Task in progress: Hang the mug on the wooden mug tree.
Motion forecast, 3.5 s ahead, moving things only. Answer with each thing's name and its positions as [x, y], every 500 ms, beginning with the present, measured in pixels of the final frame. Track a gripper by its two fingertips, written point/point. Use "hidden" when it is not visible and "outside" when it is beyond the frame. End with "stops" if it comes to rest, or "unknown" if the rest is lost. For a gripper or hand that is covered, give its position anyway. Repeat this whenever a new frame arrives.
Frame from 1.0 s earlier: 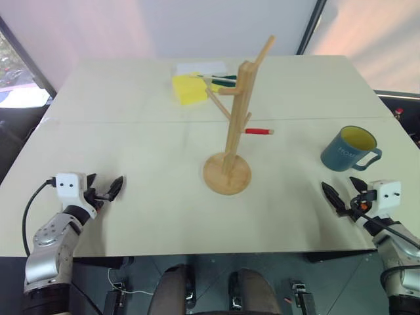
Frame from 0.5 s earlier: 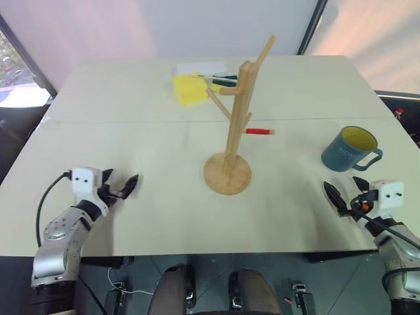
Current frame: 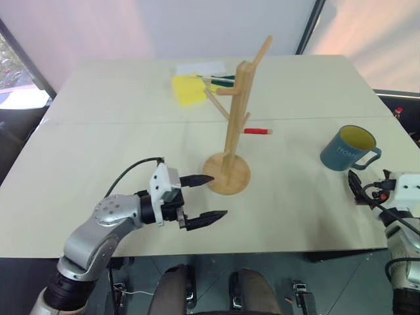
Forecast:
teal mug with yellow interior: [349, 149] [349, 151] [350, 153] [350, 155] [299, 161] [275, 159] [261, 158] [242, 159]
left gripper: [215, 179]/[228, 211] [220, 178]/[234, 212] [221, 178]/[235, 212] [222, 179]/[236, 213] [185, 166]/[199, 195] [182, 154]/[196, 184] [184, 152]/[199, 183] [185, 151]/[200, 182]
right gripper: [349, 170]/[384, 169] [353, 168]/[381, 167] [357, 166]/[375, 163] [360, 164]/[369, 159] [314, 151]/[318, 143] [286, 140]/[287, 131] [272, 138]/[272, 129] [257, 144]/[268, 106]

